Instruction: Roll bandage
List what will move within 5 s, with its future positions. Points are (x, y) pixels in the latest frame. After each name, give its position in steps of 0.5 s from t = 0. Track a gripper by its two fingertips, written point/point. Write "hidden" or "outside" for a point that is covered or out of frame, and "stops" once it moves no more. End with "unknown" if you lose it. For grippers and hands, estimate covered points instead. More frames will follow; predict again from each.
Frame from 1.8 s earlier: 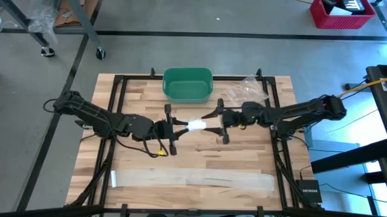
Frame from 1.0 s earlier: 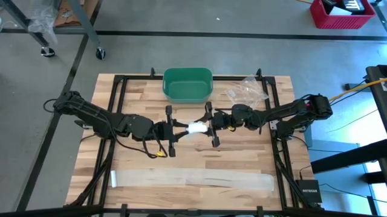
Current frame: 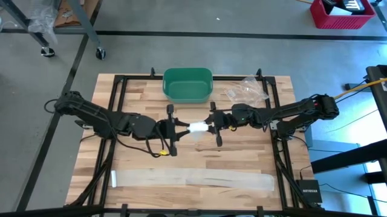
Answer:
white gauze bandage: (198, 128) (198, 129) (196, 129) (195, 130) (196, 128) (198, 125) (199, 121) (201, 116) (202, 113) (198, 117) (195, 127)
robot's left gripper: (195, 127)/(195, 130) (195, 127)/(195, 130) (193, 123)/(194, 126) (191, 118)/(192, 120) (194, 122)/(194, 124) (197, 132)/(196, 134) (197, 129)/(197, 131) (195, 120)/(195, 122) (198, 121)/(198, 123) (195, 122)/(195, 124) (193, 130)/(193, 132)
robot's right gripper: (195, 128)/(195, 126) (195, 131)/(194, 125) (194, 133)/(194, 133) (197, 144)/(197, 144) (198, 151)/(198, 150) (197, 129)/(197, 128) (196, 115)/(199, 105) (198, 108)/(202, 99) (201, 106)/(204, 98) (196, 105)/(200, 97) (212, 116)/(213, 106)

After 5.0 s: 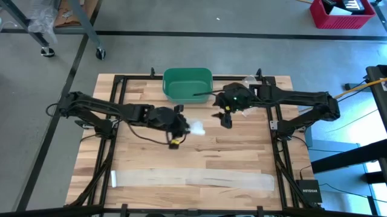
white gauze bandage: (195, 127) (192, 137) (191, 141) (191, 140) (193, 142) (194, 134) (195, 131) (195, 131) (195, 131) (194, 128) (194, 127)
robot's left gripper: (193, 130)/(193, 132) (187, 144)/(186, 147) (188, 142)/(187, 144) (189, 141)/(188, 144) (189, 145)/(188, 148) (192, 132)/(191, 135) (192, 131)/(191, 134) (192, 130)/(192, 133) (192, 130)/(192, 133) (191, 122)/(192, 125) (192, 123)/(192, 125)
robot's right gripper: (212, 116)/(213, 106) (200, 136)/(197, 125) (199, 140)/(197, 128) (197, 136)/(196, 133) (197, 130)/(197, 130) (197, 130)/(197, 126) (204, 133)/(203, 123) (194, 135)/(194, 125) (191, 130)/(191, 129) (194, 139)/(194, 138) (194, 147)/(194, 146)

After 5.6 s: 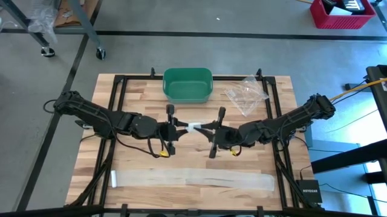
robot's left gripper: (193, 126)/(193, 129) (193, 127)/(192, 129) (192, 132)/(192, 134) (192, 131)/(192, 134) (193, 130)/(193, 133) (193, 130)/(193, 133) (189, 131)/(189, 134) (184, 134)/(184, 138) (181, 129)/(181, 133) (177, 125)/(177, 129) (177, 125)/(177, 129)
robot's right gripper: (194, 127)/(194, 125) (196, 121)/(198, 115) (198, 125)/(200, 116) (203, 143)/(204, 130) (192, 136)/(193, 124) (193, 131)/(193, 126) (194, 130)/(194, 127) (198, 136)/(198, 133) (194, 133)/(194, 130) (194, 131)/(194, 129) (194, 133)/(194, 124)

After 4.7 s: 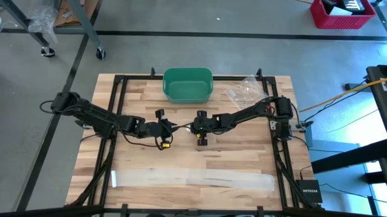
white gauze bandage: (192, 128) (193, 130) (194, 136) stops
robot's left gripper: (177, 125)/(177, 129) (177, 125)/(177, 129) (184, 133)/(184, 136) (187, 134)/(187, 137) (187, 133)/(187, 136) (188, 132)/(188, 136) (188, 130)/(188, 134) (188, 130)/(188, 133) (188, 130)/(188, 133) (189, 131)/(189, 135) (190, 133)/(190, 136)
robot's right gripper: (193, 132)/(193, 128) (198, 131)/(198, 121) (204, 137)/(204, 128) (199, 137)/(199, 128) (196, 136)/(196, 130) (195, 134)/(195, 133) (195, 134)/(195, 134) (196, 135)/(196, 134) stops

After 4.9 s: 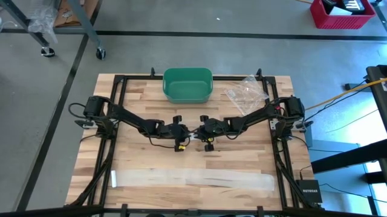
robot's right gripper: (195, 137)/(194, 134) (195, 139)/(194, 134) (194, 137)/(194, 137) (193, 135)/(193, 135) (195, 129)/(195, 129) stops

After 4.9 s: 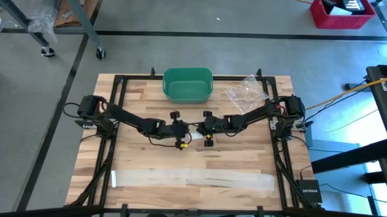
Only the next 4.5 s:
robot's left gripper: (188, 126)/(189, 129) (192, 132)/(192, 135) (192, 132)/(192, 135) (192, 132)/(192, 135) (192, 135)/(192, 138) (195, 147)/(194, 151) (194, 132)/(194, 136) (162, 157)/(163, 160) (124, 180)/(126, 183) (113, 183)/(117, 187)
robot's right gripper: (197, 130)/(197, 130) (197, 131)/(197, 129) (200, 130)/(200, 124) (197, 133)/(197, 127) (197, 135)/(197, 130) (201, 145)/(200, 139) (202, 146)/(202, 141) (211, 163)/(210, 157) (204, 172)/(204, 166) (203, 177)/(202, 171)

